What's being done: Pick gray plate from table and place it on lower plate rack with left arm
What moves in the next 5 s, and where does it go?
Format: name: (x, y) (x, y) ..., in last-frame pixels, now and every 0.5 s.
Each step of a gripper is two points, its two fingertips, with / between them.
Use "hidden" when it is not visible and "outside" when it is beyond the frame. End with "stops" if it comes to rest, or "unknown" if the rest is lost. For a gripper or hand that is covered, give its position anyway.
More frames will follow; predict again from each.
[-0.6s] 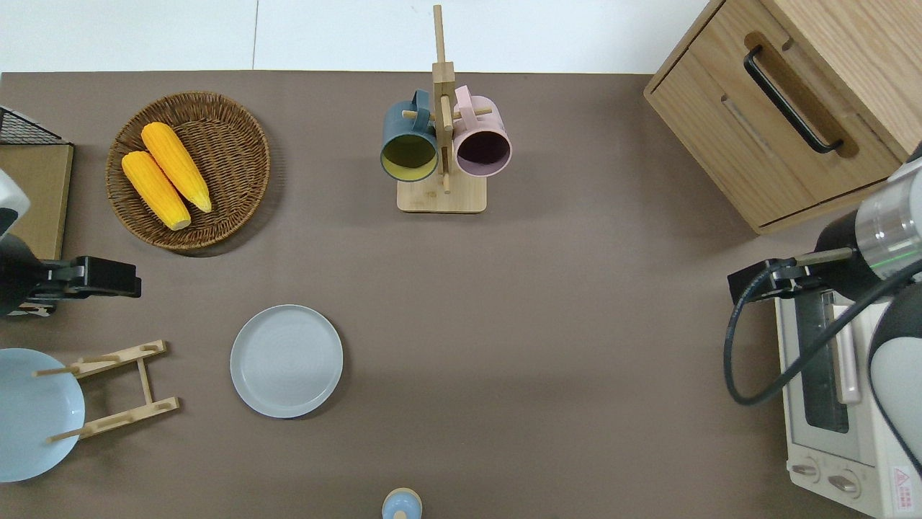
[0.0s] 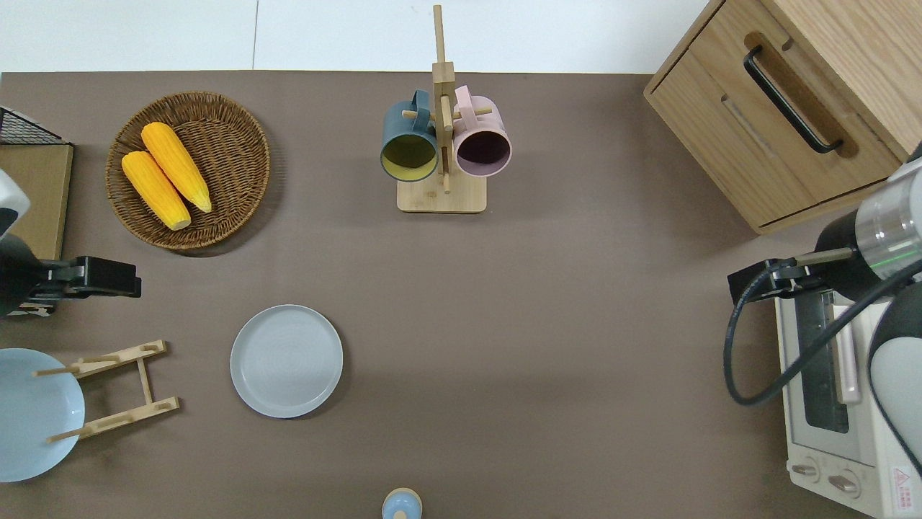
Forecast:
gray plate: (287, 360) (287, 360) (287, 360) (287, 360) (287, 360) (287, 360) (287, 361) (288, 362) (288, 363) (289, 361) (279, 340)
robot's left gripper: (138, 288)/(59, 296) (141, 304)/(62, 312) (157, 330)/(82, 338) (185, 341)/(116, 349) (223, 353)/(163, 360) (248, 368)/(194, 374) (261, 374)/(210, 380) (257, 375)/(221, 379) (243, 375)/(237, 375) (241, 368)/(239, 368) (224, 346)/(222, 346)

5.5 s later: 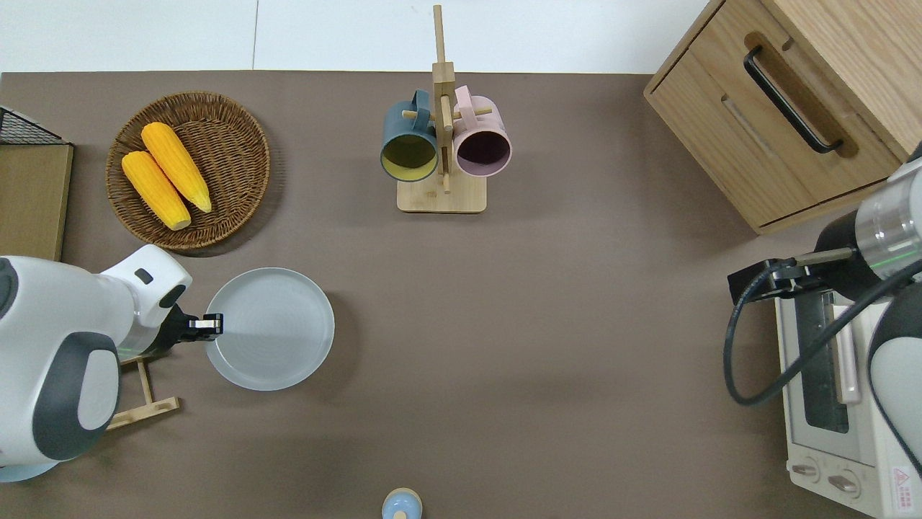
gray plate: (269, 329) (247, 319) (187, 353) (132, 374) (73, 395) (64, 398) (72, 401) (89, 396) (100, 393) stops
robot's left gripper: (196, 326)/(194, 326) (155, 326)/(152, 326) (115, 351)/(112, 351) (43, 368)/(39, 368) outside outside (23, 385)/(19, 385) (45, 380)/(42, 380) (69, 382)/(21, 379) (83, 382)/(24, 376) (122, 362)/(61, 359)

